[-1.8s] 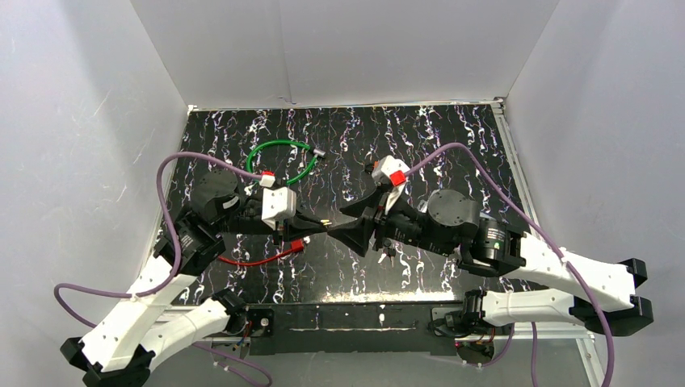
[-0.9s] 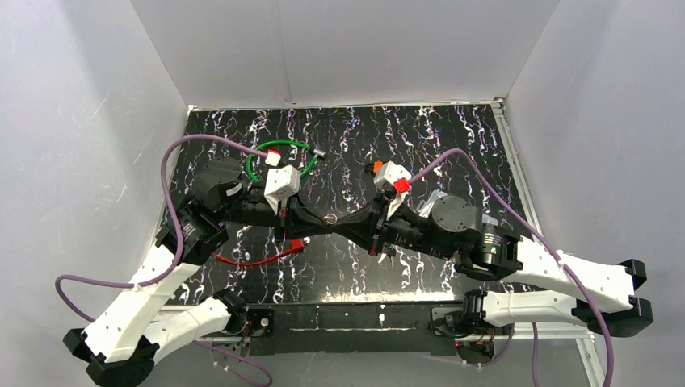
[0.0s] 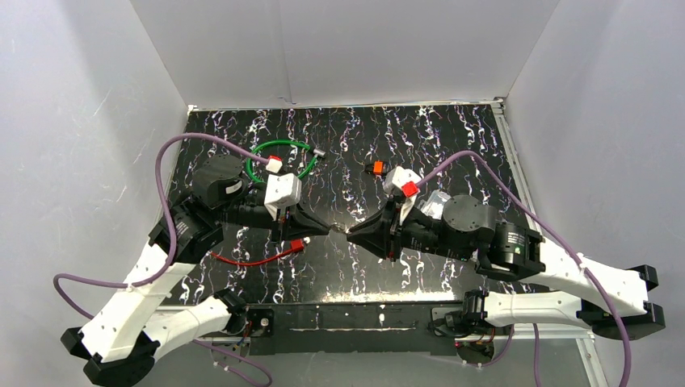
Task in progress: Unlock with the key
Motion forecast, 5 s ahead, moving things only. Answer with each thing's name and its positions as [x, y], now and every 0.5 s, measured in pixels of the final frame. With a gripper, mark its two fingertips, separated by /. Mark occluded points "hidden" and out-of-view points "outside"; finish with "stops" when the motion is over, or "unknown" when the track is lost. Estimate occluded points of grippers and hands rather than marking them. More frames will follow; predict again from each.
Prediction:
small metal keys on ring: [338, 228] [332, 230] [330, 233] [328, 236] [333, 241] [343, 244] [348, 236] [353, 229] stops
left gripper: [330, 228]/[329, 232] [327, 230]/[326, 234] [327, 232]/[326, 237] [326, 235]/[325, 239] [326, 230]/[324, 244] [325, 223]/[321, 253] [315, 219]/[316, 252] [308, 205]/[315, 242] [312, 201]/[316, 237] [317, 200]/[318, 236] [332, 198]/[333, 230]
right gripper: [348, 230]/[346, 237] [350, 210]/[342, 231] [342, 219]/[337, 234] [334, 228]/[332, 237] [333, 238]/[333, 242] [342, 240]/[342, 244] [348, 230]/[348, 234] [352, 222]/[352, 226] [354, 219]/[354, 223] [360, 217]/[360, 222] [358, 223]/[358, 227]

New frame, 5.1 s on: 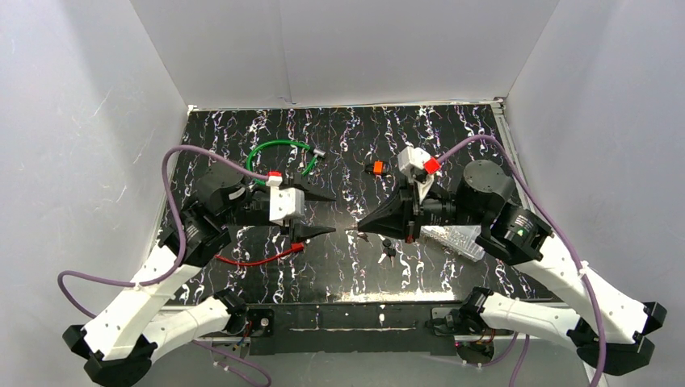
small metal keys on ring: [358, 232] [352, 230] [346, 227] [340, 225] [340, 221] [331, 231] [335, 225] [337, 221] [336, 220] stops
left gripper: [336, 198]/[336, 229] [341, 217]/[335, 245] [339, 219]/[335, 236] [337, 221]/[336, 227] [331, 215]/[331, 218] [326, 220]/[325, 224] [328, 211]/[328, 216] [330, 207]/[330, 212] stops
right gripper: [358, 224]/[358, 229] [350, 223]/[350, 228] [345, 222]/[345, 226] [340, 221]/[340, 225] [341, 208]/[337, 237] [337, 198]/[336, 209] [335, 207]/[335, 212] [337, 210]/[338, 214] [335, 212]/[336, 216] [332, 216]/[333, 221] [331, 217]/[332, 221]

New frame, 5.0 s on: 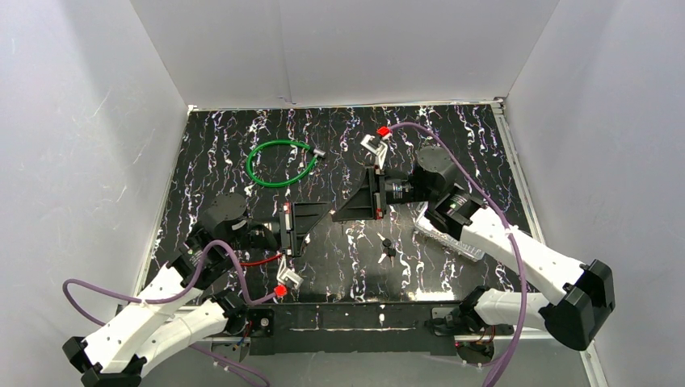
small metal keys on ring: [334, 216] [355, 214] [375, 218] [379, 219] [378, 218] [379, 221] [380, 222] [382, 221] [383, 223] [384, 225] [375, 228]
green cable lock: [284, 163] [284, 163] [284, 163] [284, 163] [287, 186] [292, 203] [292, 205] [294, 209] [296, 221] [294, 226] [293, 230]
red cable lock: [261, 254] [261, 254] [261, 254] [261, 254] [261, 254] [261, 254] [261, 254] [265, 257] [274, 265] stops
left gripper: [331, 203]/[331, 207] [318, 157]/[311, 171] [324, 151]/[307, 171] [324, 156]/[309, 179] [321, 183]/[305, 204] [330, 186]/[315, 206] [330, 196]/[316, 210] [331, 198]/[322, 208] [327, 197]/[322, 203] [315, 196]/[312, 202] [312, 197]/[309, 203]
right gripper: [331, 217]/[332, 221] [355, 217]/[356, 221] [374, 219]/[375, 223] [377, 218]/[377, 222] [376, 218]/[376, 222] [376, 220]/[376, 224] [377, 221]/[377, 225] [379, 220]/[379, 224] [380, 220]/[380, 225] [381, 223]/[381, 227] [373, 227]/[373, 231]

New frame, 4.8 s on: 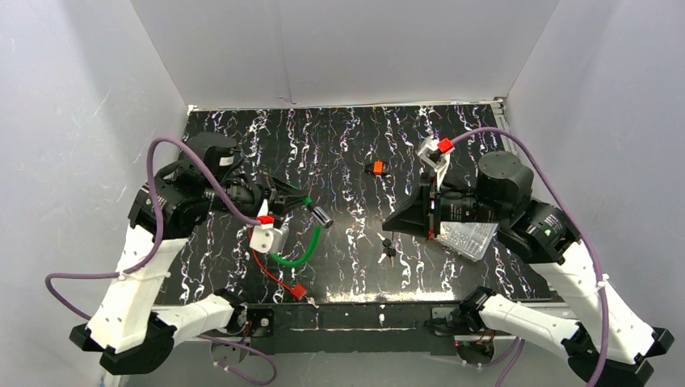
small metal keys on ring: [384, 227] [365, 230] [355, 233] [354, 233] [352, 232] [353, 232] [353, 231] [353, 228] [351, 224] stops
right gripper: [382, 224]/[382, 229] [362, 229]/[363, 233] [352, 232]/[353, 236] [351, 232]/[352, 236] [350, 232]/[351, 236] [350, 231]/[352, 235] [351, 230]/[352, 234] [350, 228]/[352, 232] [349, 224]/[350, 228] stops

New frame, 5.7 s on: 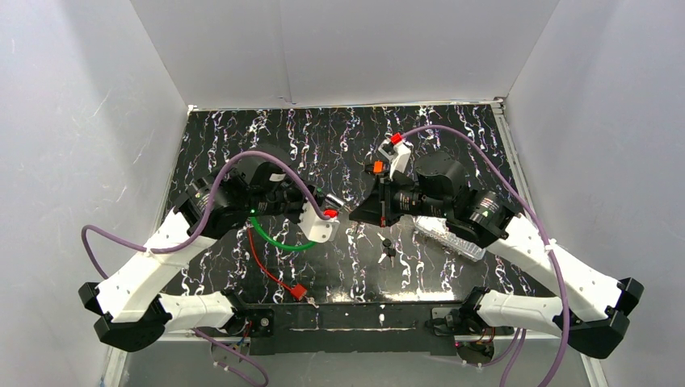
small metal keys on ring: [350, 216] [347, 215] [343, 214] [341, 216] [338, 218] [340, 214] [356, 219] [365, 221] [364, 220] [362, 217] [361, 214]
green cable lock: [293, 216] [292, 216] [289, 216] [287, 216] [285, 217] [302, 220] [308, 221] [311, 222] [310, 221] [309, 218] [307, 216]
right gripper: [348, 215]/[349, 219] [345, 215]/[346, 219] [341, 215]/[342, 219] [338, 217]/[340, 222] [336, 220]/[337, 224] [339, 208]/[339, 214] [371, 203]/[363, 217] [384, 207]/[376, 222] [374, 217]/[370, 223] [366, 219]/[366, 224] [364, 217]/[365, 221]

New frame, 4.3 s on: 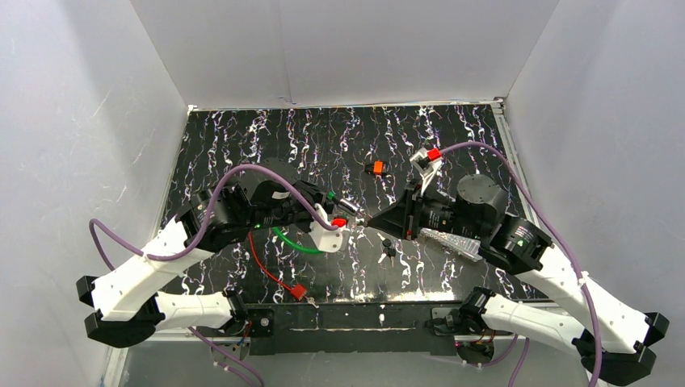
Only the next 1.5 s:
right gripper: [367, 220]/[367, 224] [365, 218]/[366, 222] [359, 219]/[360, 223] [352, 221]/[352, 226]

